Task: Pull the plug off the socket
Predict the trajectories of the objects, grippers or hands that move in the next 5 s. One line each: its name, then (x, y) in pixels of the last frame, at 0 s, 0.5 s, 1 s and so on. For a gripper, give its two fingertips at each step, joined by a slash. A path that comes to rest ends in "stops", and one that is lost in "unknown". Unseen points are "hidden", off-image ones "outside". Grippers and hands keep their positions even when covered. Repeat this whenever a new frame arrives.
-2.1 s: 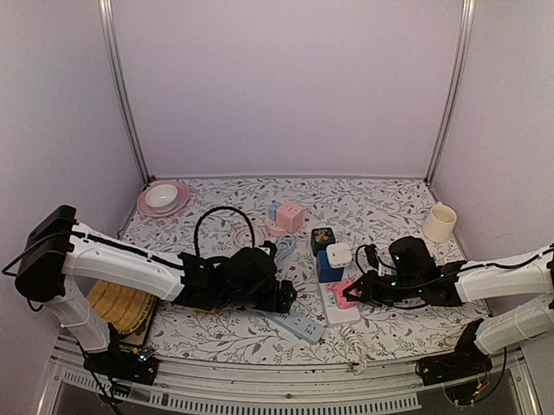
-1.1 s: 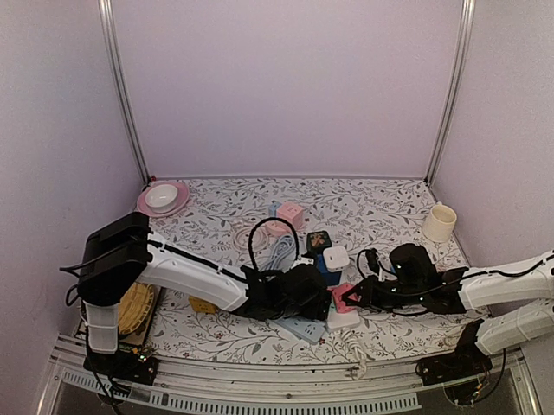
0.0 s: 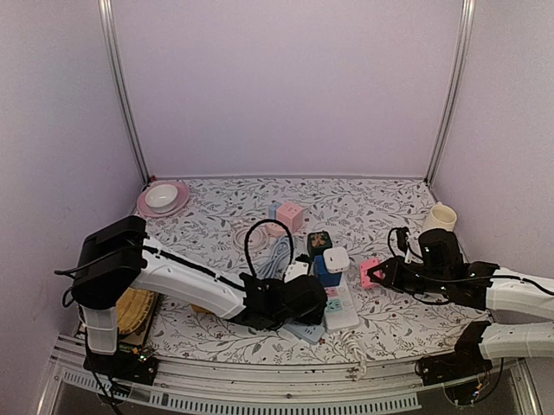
flat pink plug adapter: (370, 273) (376, 285) (370, 288) stops
white square plug adapter: (336, 259) (336, 259) (336, 259) (336, 259) (336, 259) (335, 259) (335, 259) (334, 259) (333, 252) (342, 248) (360, 255)
robot's left gripper: (288, 297)/(321, 305) (280, 297)/(313, 305) (277, 297)/(311, 306) (277, 297)/(311, 307) (283, 280)/(317, 286) (288, 266)/(320, 268) (289, 268)/(319, 268) (291, 268)/(321, 268) (291, 268)/(321, 267) (291, 264)/(321, 265) (283, 265)/(315, 269)
robot's right gripper: (369, 272)/(373, 274) (374, 284)/(378, 286) (366, 287)/(377, 291) (363, 278)/(375, 281) (350, 269)/(361, 274) (340, 259)/(349, 266) (337, 257)/(343, 263) (337, 257)/(339, 260) (338, 247)/(339, 250) (348, 235)/(350, 238) (369, 234)/(374, 236)

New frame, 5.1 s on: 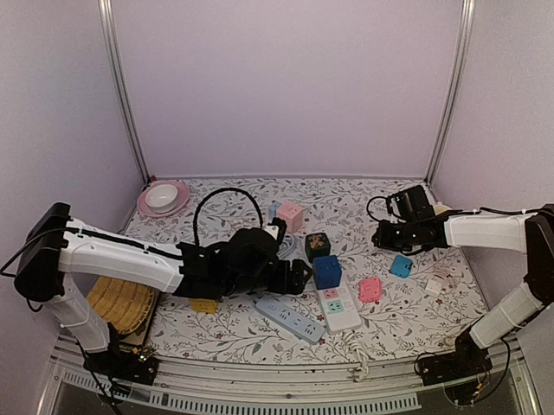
dark blue cube adapter: (327, 272) (327, 272) (327, 272) (327, 272) (327, 272) (327, 274) (329, 286) (332, 297) (332, 297) (334, 284) (340, 265)
dark green cube adapter: (318, 246) (318, 246) (318, 246) (318, 246) (318, 246) (315, 248) (314, 261) (314, 272) stops
white power strip with coloured sockets: (331, 292) (331, 292) (331, 292) (331, 292) (331, 292) (331, 293) (332, 300) (332, 307) stops
robot's left gripper: (279, 269)/(311, 273) (267, 275)/(299, 278) (265, 276)/(297, 279) (257, 280)/(289, 282) (250, 282)/(282, 283) (249, 285)/(280, 285) (258, 286)/(289, 286) (281, 269)/(313, 268) stops
robot's right gripper: (374, 238)/(378, 239) (374, 247)/(384, 247) (359, 250)/(374, 251) (328, 255)/(356, 253) (309, 268)/(340, 262) (312, 274)/(334, 269) (322, 293)/(343, 284) (320, 301)/(341, 291) (320, 301)/(340, 291) (313, 292)/(334, 280) (326, 266)/(347, 258)

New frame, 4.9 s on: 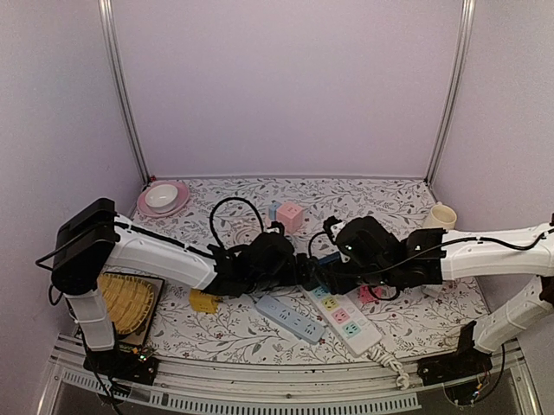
dark blue cube adapter: (335, 271) (351, 248) (345, 240) (348, 236) (359, 235) (364, 234) stops
robot's left gripper: (278, 271)/(309, 268) (271, 269)/(303, 270) (259, 281)/(291, 284) (254, 281)/(286, 283) (251, 282)/(283, 284) (251, 284)/(283, 286) (280, 267)/(312, 278) (298, 261)/(323, 279) (305, 264)/(324, 281) (304, 270)/(319, 284) (302, 273)/(317, 287)
robot's right gripper: (320, 274)/(341, 264) (351, 243)/(370, 243) (334, 234)/(350, 236) (340, 228)/(356, 234) (356, 224)/(375, 233) (360, 229)/(381, 235) (346, 276)/(365, 275) (348, 302)/(359, 301) (341, 308)/(351, 308) (334, 306)/(344, 306) (324, 301)/(333, 302)

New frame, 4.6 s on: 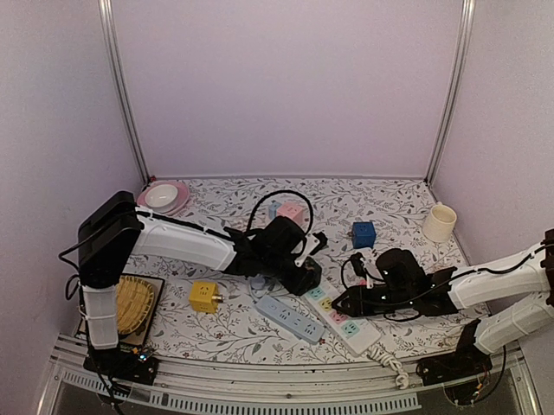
dark green cube adapter: (307, 275) (307, 279) (317, 257) (257, 247) (204, 242) (195, 254) (194, 261) (188, 264) (182, 265) hidden hidden
robot's left gripper: (303, 271)/(318, 284) (302, 274)/(317, 289) (311, 252)/(328, 265) (270, 236)/(291, 244) (194, 248)/(212, 244) (194, 262)/(210, 255) (182, 266)/(206, 256) (164, 262)/(190, 251) (159, 262)/(184, 251) (167, 269)/(193, 262) (175, 267)/(200, 262)
robot's right gripper: (333, 306)/(343, 306) (322, 301)/(331, 301) (314, 299)/(323, 299) (316, 299)/(325, 299) (319, 301)/(328, 301) (326, 304)/(335, 304) (328, 305)/(337, 305) (326, 299)/(337, 298) (310, 268)/(323, 266) (294, 220)/(308, 221) (294, 174)/(313, 177)

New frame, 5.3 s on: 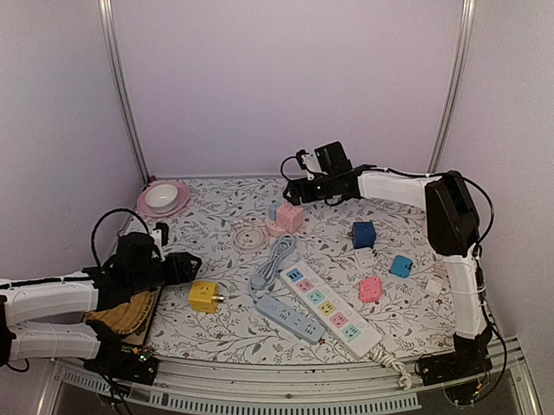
pink cube adapter: (290, 217) (290, 218) (279, 227) (260, 247) (259, 258) (266, 259) (268, 259) (269, 255) hidden hidden hidden
small light blue plug: (275, 211) (275, 211) (264, 219) (247, 236) (248, 246) (256, 246) stops
round pink socket: (281, 227) (280, 227) (269, 236) (252, 256) (253, 266) (261, 266) stops
grey-blue power strip: (290, 319) (290, 319) (291, 328) (294, 347) (295, 354) stops
robot's left gripper: (176, 266)/(201, 262) (177, 266)/(202, 263) (183, 269)/(206, 265) (192, 263)/(214, 256) (214, 263)/(234, 254) (229, 254)/(243, 249) (240, 255)/(243, 254) (249, 258)/(249, 258) (252, 259)/(253, 258) stops
robot's right gripper: (283, 196)/(306, 191) (276, 222)/(295, 209) (269, 229)/(286, 219) (242, 256)/(260, 246) (251, 262)/(270, 253) (256, 261)/(276, 252) (257, 262)/(278, 252) (255, 255)/(277, 245) stops

